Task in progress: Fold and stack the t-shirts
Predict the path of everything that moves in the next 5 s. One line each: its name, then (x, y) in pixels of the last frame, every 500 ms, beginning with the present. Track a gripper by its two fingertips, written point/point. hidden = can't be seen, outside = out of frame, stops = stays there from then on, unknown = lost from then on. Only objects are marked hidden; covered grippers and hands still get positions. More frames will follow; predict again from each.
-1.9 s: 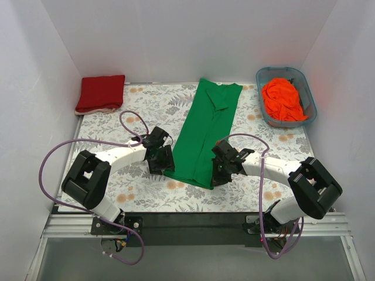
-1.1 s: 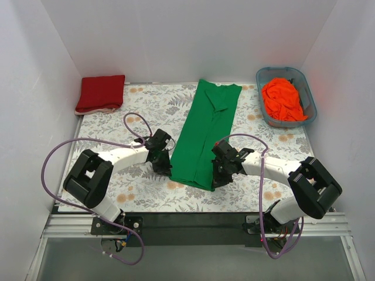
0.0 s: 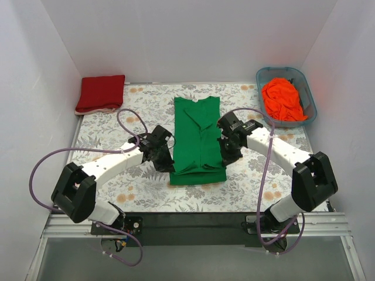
green t-shirt: (198, 142) (198, 137) (198, 133) stops
robot's left gripper: (173, 171)/(175, 171) (172, 144)/(174, 144) (173, 140)/(174, 140) (175, 135)/(176, 135) (175, 136)/(176, 136) (167, 136)/(179, 132) (184, 149)/(186, 149) (183, 158)/(185, 158) (183, 160)/(185, 159) (181, 158)/(184, 157) (180, 164)/(182, 164)
robot's right gripper: (223, 165)/(223, 165) (223, 141)/(223, 141) (223, 137)/(223, 137) (224, 136)/(224, 136) (223, 137)/(223, 137) (222, 132)/(227, 132) (212, 140)/(213, 140) (209, 143)/(209, 143) (211, 116)/(212, 116) (202, 142)/(203, 142) (206, 138)/(207, 138)

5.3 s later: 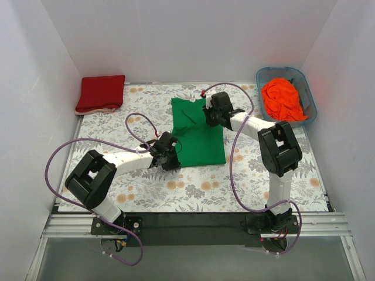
robot's left gripper: (178, 168)/(180, 167) (175, 157)/(177, 156) (180, 129)/(181, 128) (171, 128)/(173, 126) (182, 155)/(184, 154) (173, 165)/(174, 164) (167, 161)/(170, 158) (163, 165)/(169, 160) (167, 158)/(182, 153) (170, 162)/(179, 161) (174, 163)/(181, 162)
robot's right gripper: (207, 122)/(209, 121) (201, 128)/(202, 127) (213, 123)/(214, 124) (218, 125)/(219, 125) (209, 150)/(210, 150) (214, 161)/(215, 161) (195, 157)/(195, 157) (195, 162)/(195, 162) (208, 148)/(217, 147) (220, 160)/(234, 159) (220, 163)/(233, 162)

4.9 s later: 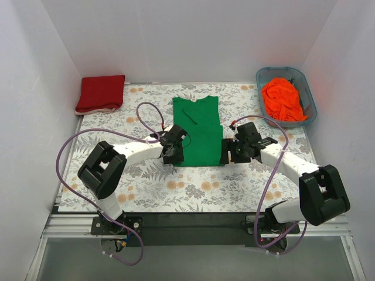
green t-shirt: (197, 132) (197, 132) (195, 139) (193, 142) (192, 143) (192, 149) (195, 174) (194, 164) (191, 159) (191, 158) (191, 156)
robot's left gripper: (174, 163)/(181, 162) (177, 164)/(179, 163) (176, 172)/(178, 172) (175, 175)/(177, 175) (174, 176)/(176, 176) (172, 186)/(174, 185) (178, 207)/(180, 207) (171, 183)/(173, 182) (165, 163)/(167, 162) (164, 157)/(166, 156) (163, 156)/(168, 152)
robot's right gripper: (220, 162)/(234, 161) (217, 164)/(229, 164) (216, 166)/(226, 166) (214, 173)/(224, 171) (215, 174)/(220, 173) (216, 180)/(216, 180) (229, 189)/(229, 189) (220, 163)/(220, 163) (211, 144)/(211, 144) (206, 138)/(206, 138) (207, 140)/(209, 140)

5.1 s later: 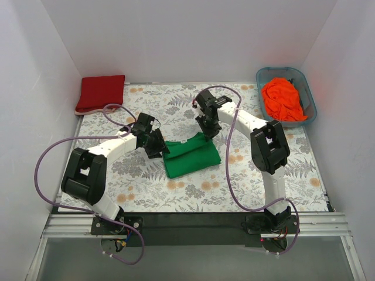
robot's left gripper: (161, 156)/(169, 152) (157, 146)/(168, 141) (172, 159)/(176, 158) (172, 140)/(178, 138) (168, 139)/(176, 135) (167, 139)/(173, 134) (181, 142)/(185, 139) (179, 167)/(182, 164) (168, 160)/(174, 156) (160, 166)/(170, 158) (150, 160)/(164, 151)
robot's right gripper: (207, 140)/(209, 139) (209, 127)/(216, 124) (194, 146)/(198, 144) (204, 131)/(207, 131) (193, 124)/(195, 124) (198, 131)/(200, 132) (201, 136)/(203, 137) (210, 159)/(210, 159) (189, 157)/(190, 157) (188, 164)/(189, 164) (202, 137)/(203, 138)

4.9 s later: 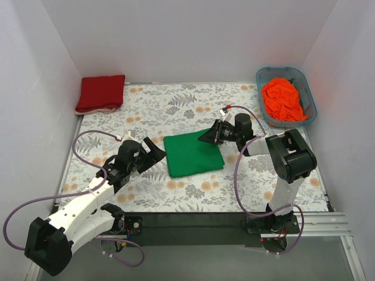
green t-shirt: (193, 153) (193, 153) (193, 153) (193, 153) (193, 152) (195, 149) (196, 148) (194, 148) (174, 136) (152, 120) (139, 100)
robot's left gripper: (153, 162)/(166, 153) (148, 159)/(161, 151) (138, 159)/(155, 148) (127, 164)/(143, 151) (128, 165)/(144, 152) (146, 167)/(158, 152) (168, 164)/(178, 148) (178, 157)/(178, 156) (153, 135)/(155, 135) (134, 111)/(135, 112) (121, 88)/(123, 88)
robot's right gripper: (198, 139)/(199, 139) (204, 137)/(206, 138) (189, 147)/(196, 144) (168, 177)/(174, 168) (174, 174)/(175, 172) (181, 164)/(181, 164) (182, 163)/(182, 163) (180, 162)/(180, 162) (183, 165)/(192, 157) (198, 177)/(210, 167) (197, 180)/(209, 170)

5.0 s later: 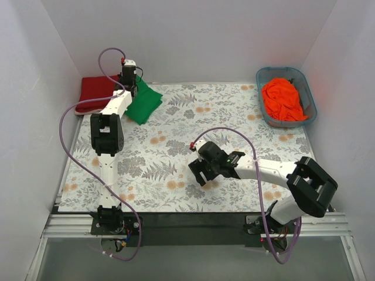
green t-shirt: (140, 101) (130, 91) (124, 88) (115, 84) (110, 83) (106, 84) (105, 87) (103, 88) stops
robot's left gripper: (123, 89)/(124, 89) (112, 82)/(114, 81) (105, 81)/(107, 81) (98, 76)/(99, 76) (92, 75)/(93, 75) (86, 78)/(87, 77) (86, 84)/(88, 84) (77, 90)/(93, 86) (115, 87)/(134, 80) (124, 121)/(144, 115) (90, 148)/(108, 136)
robot's right gripper: (198, 180)/(210, 170) (197, 182)/(209, 173) (197, 184)/(209, 175) (195, 184)/(206, 175) (193, 184)/(205, 174) (192, 183)/(203, 174) (190, 182)/(201, 173) (192, 180)/(203, 171) (224, 147)/(241, 144) (270, 131)/(295, 134) (279, 145)/(305, 145)

